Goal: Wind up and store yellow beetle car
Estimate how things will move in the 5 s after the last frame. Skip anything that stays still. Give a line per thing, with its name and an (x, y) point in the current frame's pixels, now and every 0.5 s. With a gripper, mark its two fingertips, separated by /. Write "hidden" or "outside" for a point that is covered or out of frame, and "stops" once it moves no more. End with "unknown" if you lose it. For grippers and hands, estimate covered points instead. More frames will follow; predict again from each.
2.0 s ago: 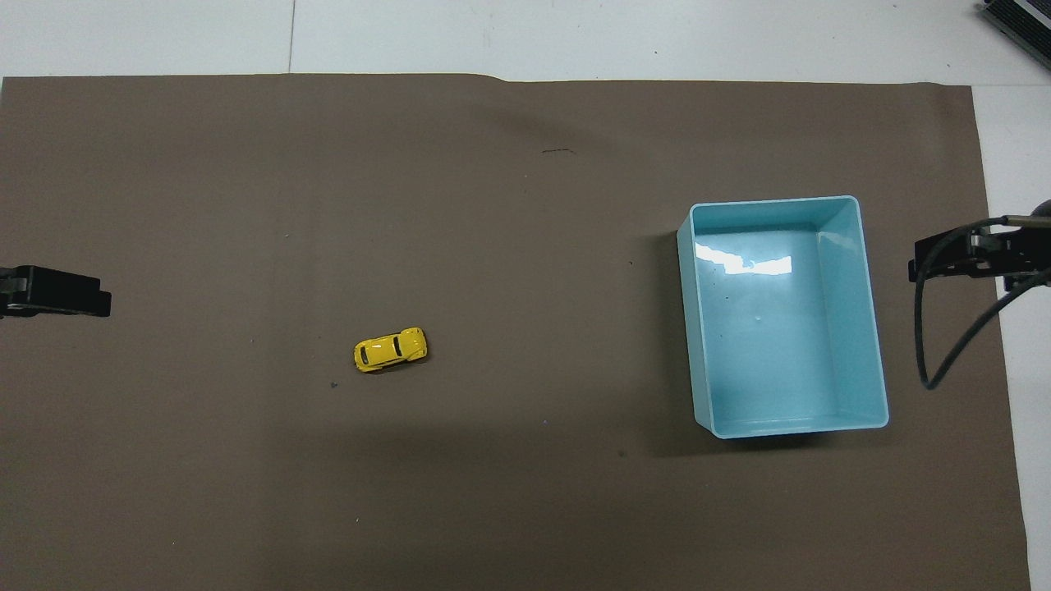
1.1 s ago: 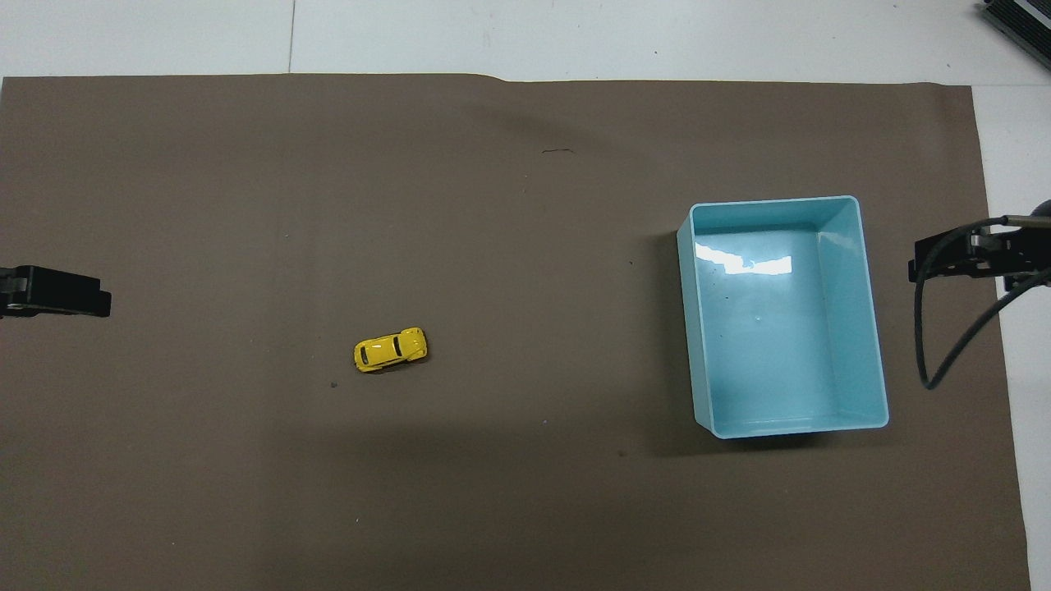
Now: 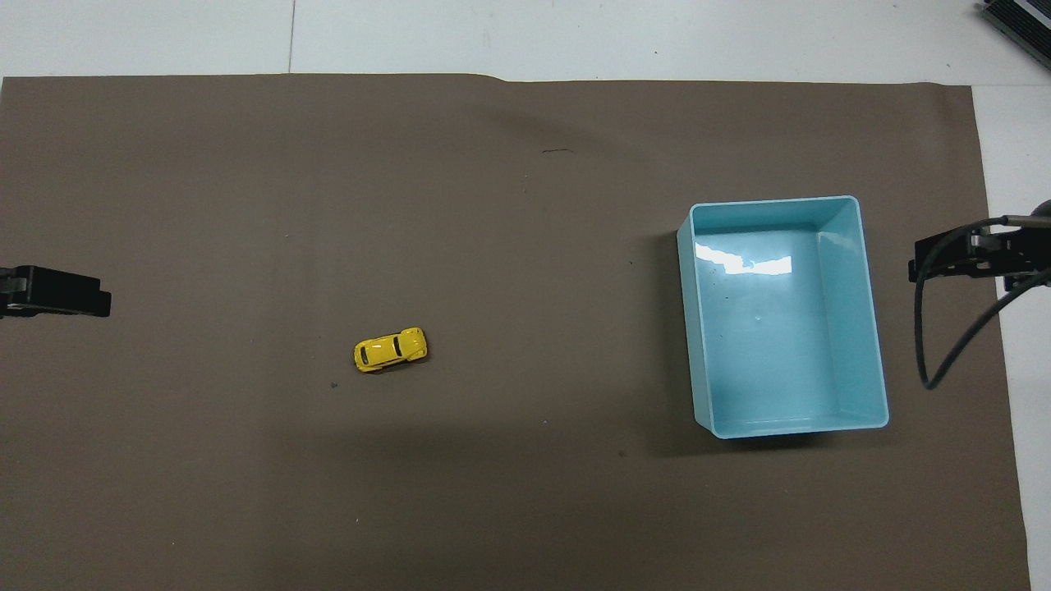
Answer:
robot's left gripper: (99, 304)/outside (98, 304)/outside (98, 303)/outside (94, 303)/outside (87, 293)/outside (130, 283)/(60, 355) (182, 256)/(174, 340) (210, 268)/(225, 342) (286, 286)/(304, 352) (363, 304)/(382, 360) (369, 315)/(389, 369)

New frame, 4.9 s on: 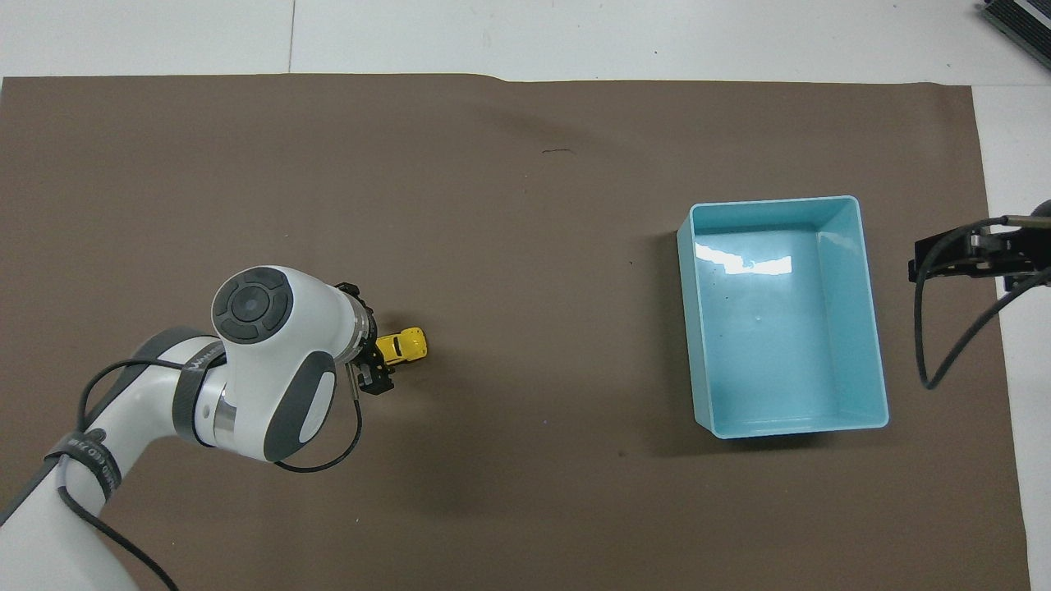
yellow beetle toy car: (391, 350) (391, 350) (392, 349) (387, 349) (348, 351) (326, 351) (328, 350) (436, 328) (602, 295) (641, 286) (640, 286)
robot's left gripper: (366, 314)/(386, 368) (374, 313)/(395, 367) (379, 328)/(393, 366) (382, 336)/(391, 360) (337, 338)/(344, 363) (313, 337)/(319, 362) (311, 334)/(317, 364) (291, 275)/(303, 335) (289, 259)/(300, 320) (287, 246)/(293, 311) (277, 219)/(265, 289)
robot's right gripper: (1007, 279)/(917, 271) (1007, 279)/(917, 271) (1007, 279)/(917, 271) (1007, 279)/(917, 271) (1007, 279)/(917, 271) (1007, 279)/(917, 271) (1007, 279)/(917, 271) (1007, 279)/(917, 271) (1007, 279)/(917, 271) (1004, 274)/(914, 266) (939, 267)/(854, 252)

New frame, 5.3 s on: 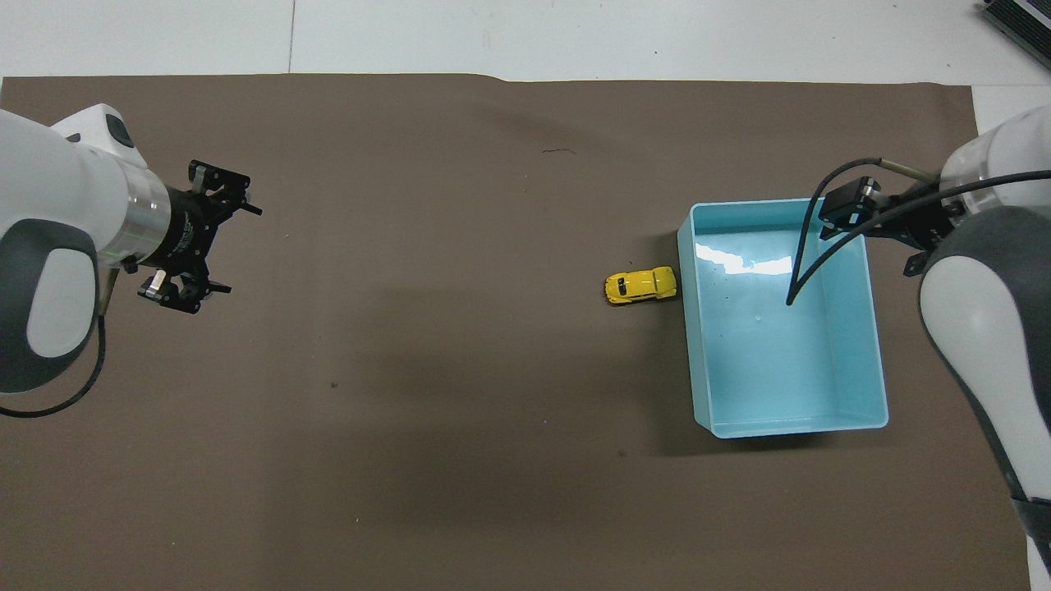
yellow beetle toy car: (640, 286) (640, 286) (640, 286) (640, 286) (640, 286) (642, 288) (642, 289) (643, 283) (666, 280) (702, 278) (769, 279)
robot's left gripper: (250, 212)/(222, 283) (224, 216)/(176, 281) (187, 234)/(114, 270) (152, 267)/(61, 273) (145, 265)/(52, 269) (133, 277)/(36, 281) (128, 274)/(31, 279) (124, 272)/(26, 278) (118, 276)/(20, 283) (119, 285)/(21, 291) (118, 285)/(19, 291)
robot's right gripper: (907, 265)/(828, 232) (815, 274)/(758, 220) (726, 273)/(696, 211) (666, 290)/(649, 229) (646, 316)/(635, 260) (645, 319)/(636, 273) (639, 306)/(633, 280) (644, 297)/(638, 268) (675, 295)/(665, 263) (694, 293)/(675, 264) (775, 294)/(744, 274)

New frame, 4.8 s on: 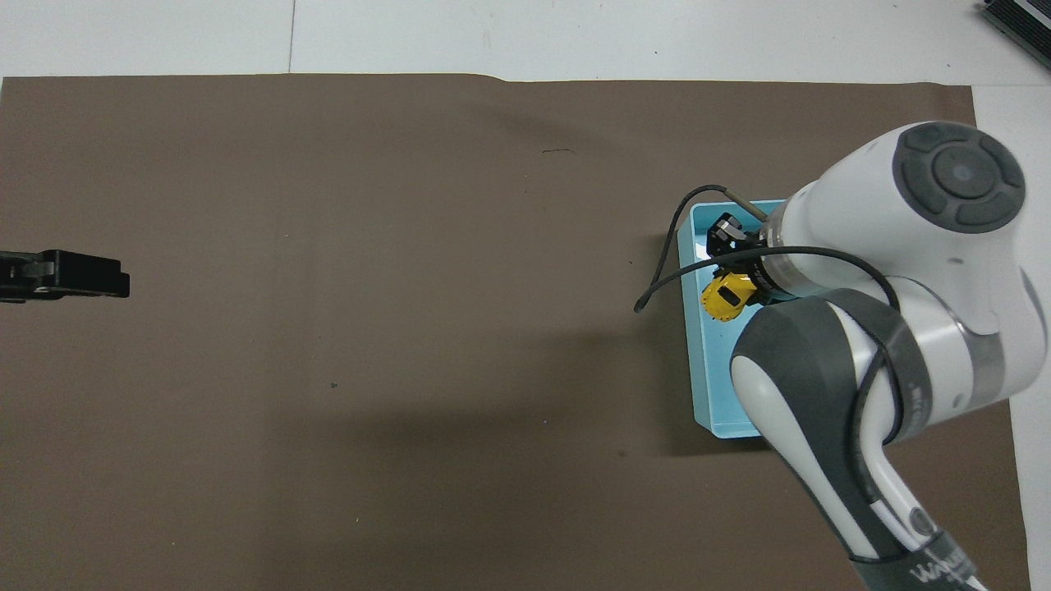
yellow beetle toy car: (747, 276) (797, 285) (803, 301) (786, 322) (773, 339) (768, 347) stops
robot's right gripper: (748, 295)/(721, 271) (818, 291)/(784, 280) (818, 303)/(786, 302) (798, 325)/(769, 325) (783, 345)/(755, 346) (816, 333)/(755, 335) (878, 304)/(808, 303) (985, 288)/(905, 281) outside/(966, 286) outside/(1000, 295) outside/(996, 295)

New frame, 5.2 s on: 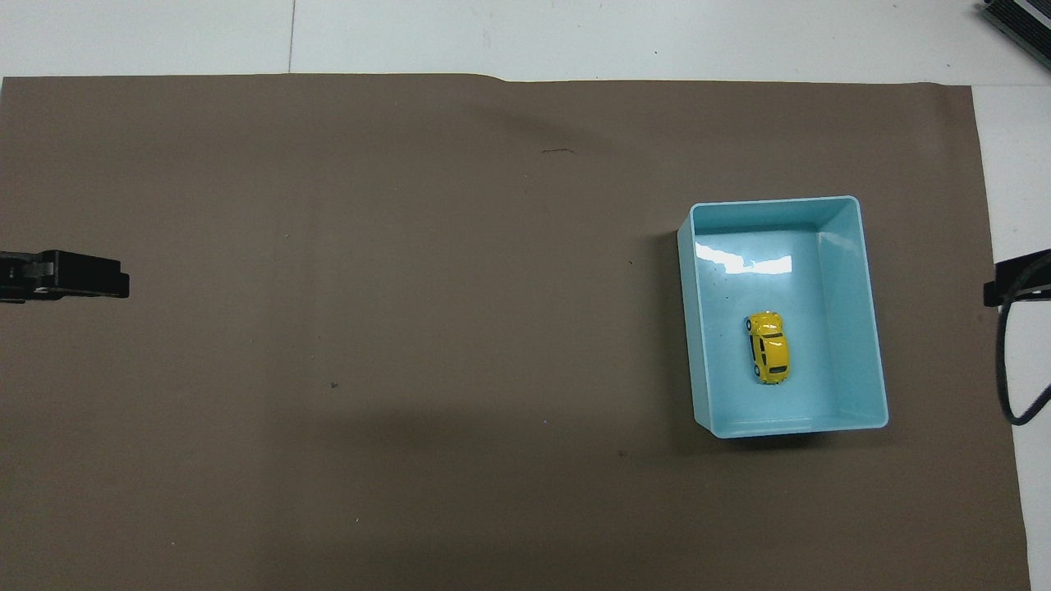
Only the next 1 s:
robot's right gripper: outside/(994, 295) outside/(980, 295) outside/(966, 291)

